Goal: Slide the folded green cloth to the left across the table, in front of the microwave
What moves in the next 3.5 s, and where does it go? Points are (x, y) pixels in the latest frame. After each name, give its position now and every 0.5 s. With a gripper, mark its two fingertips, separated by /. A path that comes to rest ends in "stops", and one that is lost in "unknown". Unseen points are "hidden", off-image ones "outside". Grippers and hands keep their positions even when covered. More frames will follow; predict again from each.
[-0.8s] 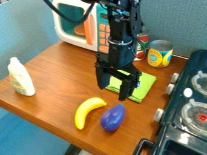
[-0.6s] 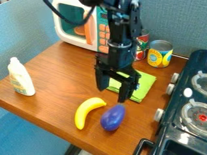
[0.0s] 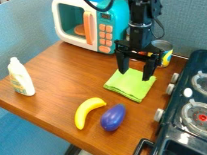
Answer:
folded green cloth: (130, 83) (130, 83) (130, 83) (130, 83) (126, 84) (108, 78) (95, 74) (91, 75)
black robot gripper: (123, 73)/(145, 81) (123, 79)/(143, 87) (123, 81)/(142, 89) (124, 83)/(141, 90) (121, 84)/(137, 92) (102, 78)/(118, 86) (90, 71)/(106, 78) (89, 62)/(106, 70)

